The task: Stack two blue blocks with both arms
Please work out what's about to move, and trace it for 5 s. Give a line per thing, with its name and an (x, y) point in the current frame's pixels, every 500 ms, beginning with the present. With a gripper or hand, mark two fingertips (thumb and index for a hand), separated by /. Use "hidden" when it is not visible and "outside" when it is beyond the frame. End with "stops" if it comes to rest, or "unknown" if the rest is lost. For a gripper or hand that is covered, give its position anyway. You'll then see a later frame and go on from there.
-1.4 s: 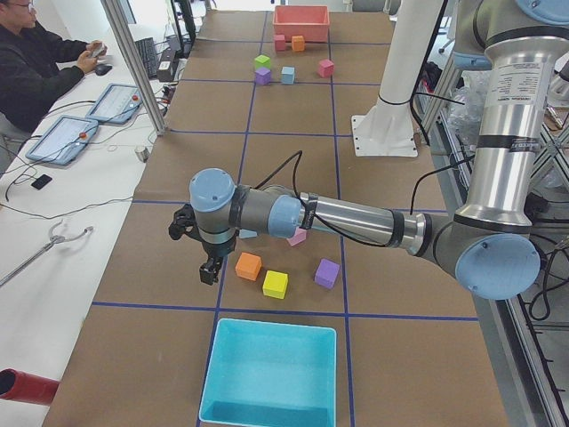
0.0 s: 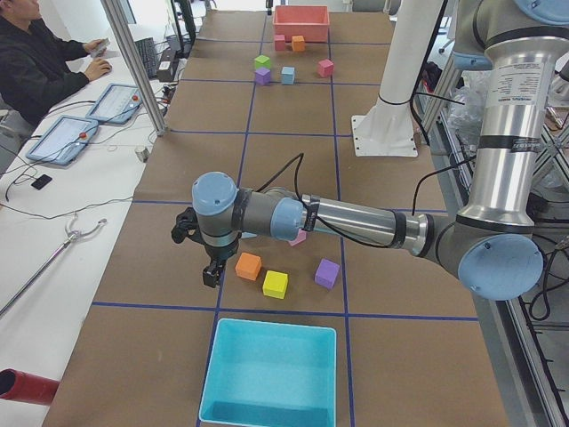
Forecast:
hand on the left: (101, 61)/(112, 65) (101, 61)/(112, 65) (101, 61)/(112, 65) (101, 61)/(112, 65) (101, 61)/(112, 65) (101, 61)/(112, 65) (101, 61)/(112, 65) (101, 61)/(112, 65) (100, 59)/(111, 63) (96, 53)/(107, 57) (93, 48)/(103, 51)
robot's right gripper: (270, 15)/(268, 8) (269, 33)/(269, 26) (267, 46)/(270, 38) (269, 56)/(272, 48) (272, 64)/(275, 55) (279, 70)/(280, 62) (282, 70)/(283, 62) (286, 73)/(287, 64) (286, 74)/(287, 65) stops

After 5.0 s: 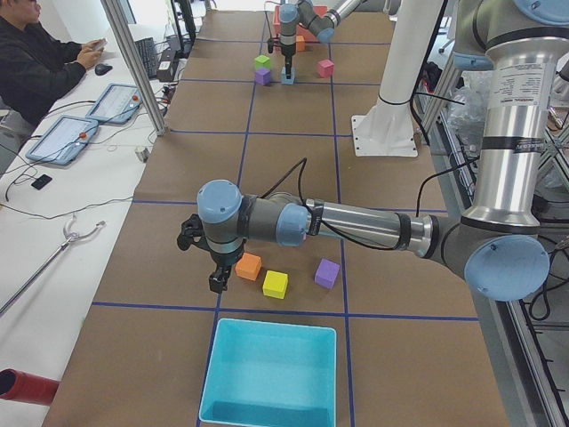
light blue block: (288, 76) (287, 75) (287, 74) (284, 77) (279, 87) (274, 97) (272, 104) (272, 110) (272, 115) (277, 119) (281, 123)
robot's left gripper: (223, 288)/(238, 258) (224, 288)/(238, 259) (223, 288)/(238, 259) (223, 288)/(238, 259) (223, 288)/(238, 259) (225, 289)/(239, 260) (226, 287)/(237, 257) (223, 252)/(226, 225) (225, 228)/(226, 203) stops
robot's right gripper: (289, 78)/(289, 69) (289, 80)/(289, 74) (288, 80)/(288, 73) (285, 79)/(285, 73) (280, 86)/(280, 80) (277, 99)/(276, 92) (271, 115)/(271, 108) (272, 119)/(272, 112) (274, 122)/(275, 114) (279, 125)/(280, 118) (283, 128)/(283, 120)

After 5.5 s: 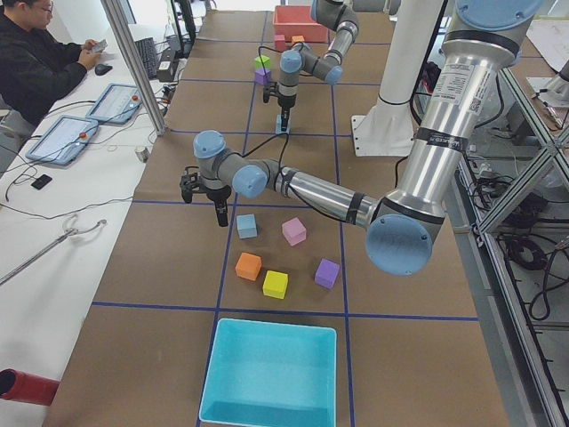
light blue block: (246, 226) (246, 226) (246, 226) (246, 226) (246, 226) (246, 226) (246, 226) (247, 221) (248, 209) (249, 198) (253, 175)
robot's left gripper: (224, 225)/(222, 203) (225, 227)/(223, 205) (228, 226)/(226, 205) (234, 228)/(233, 207) (241, 230)/(239, 209) (242, 231)/(240, 210) (245, 233)/(243, 213) (244, 237)/(243, 220) (243, 233)/(243, 220) (244, 215)/(244, 203) (253, 166)/(254, 157)
robot's right gripper: (284, 130)/(284, 123) (283, 132)/(284, 124) (283, 132)/(284, 120) (281, 127)/(282, 115) (277, 117)/(278, 106) (275, 113)/(276, 103) (274, 112)/(275, 101) (272, 110)/(273, 99) (271, 109)/(272, 98) (270, 101)/(271, 91) (267, 93)/(268, 83)

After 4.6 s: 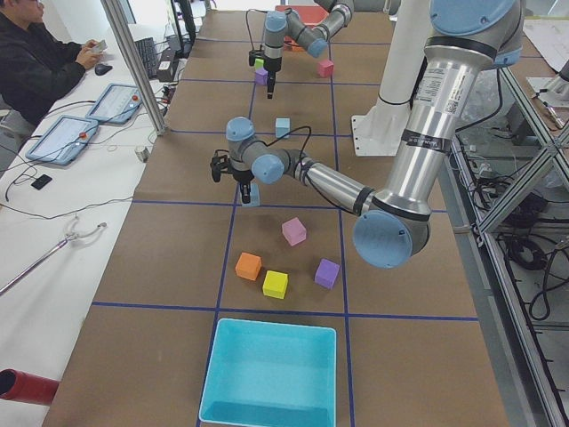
light blue block: (250, 195) (255, 168) (259, 141) (264, 115) (271, 112) (274, 114) (277, 117) stops
hand on the left: (92, 47)/(102, 52) (95, 52)/(105, 57) (98, 56)/(108, 61) (100, 61)/(111, 65) stops
hand on the right: (97, 42)/(101, 46) (105, 43)/(113, 44) (113, 45)/(124, 41) (121, 46)/(136, 38) (121, 46)/(137, 38) (121, 46)/(137, 38) (121, 46)/(137, 38) (124, 47)/(140, 38) stops
robot's left gripper: (246, 203)/(246, 192) (256, 157)/(257, 148) (255, 136)/(256, 127) (261, 121)/(261, 113) (267, 117)/(268, 110) (270, 120)/(271, 112) (274, 122)/(275, 114) (276, 121)/(276, 113) (277, 122)/(277, 111) (277, 119)/(278, 105) (275, 118)/(277, 104)
robot's right gripper: (270, 99)/(271, 88) (266, 90)/(266, 80) (258, 74)/(258, 65) (253, 60)/(253, 51) stops

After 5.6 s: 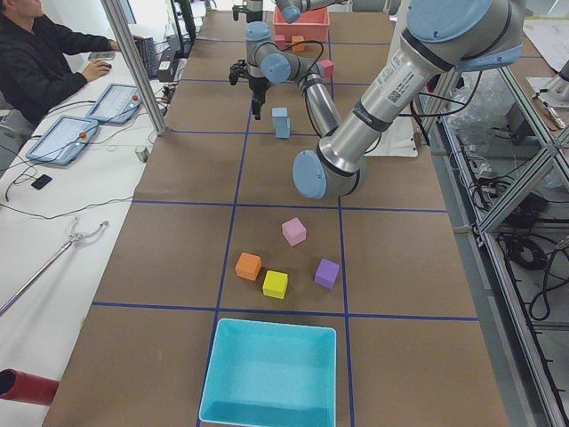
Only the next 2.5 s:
robot's left gripper: (257, 120)/(262, 105) (214, 148)/(224, 130) (189, 192)/(202, 169) (193, 246)/(207, 219) (208, 295)/(222, 264) (215, 307)/(228, 274)
robot's right gripper: (255, 51)/(253, 42) (253, 36)/(250, 27) (251, 15)/(250, 8) (260, 10)/(260, 2) (265, 9)/(265, 1) (266, 7)/outside

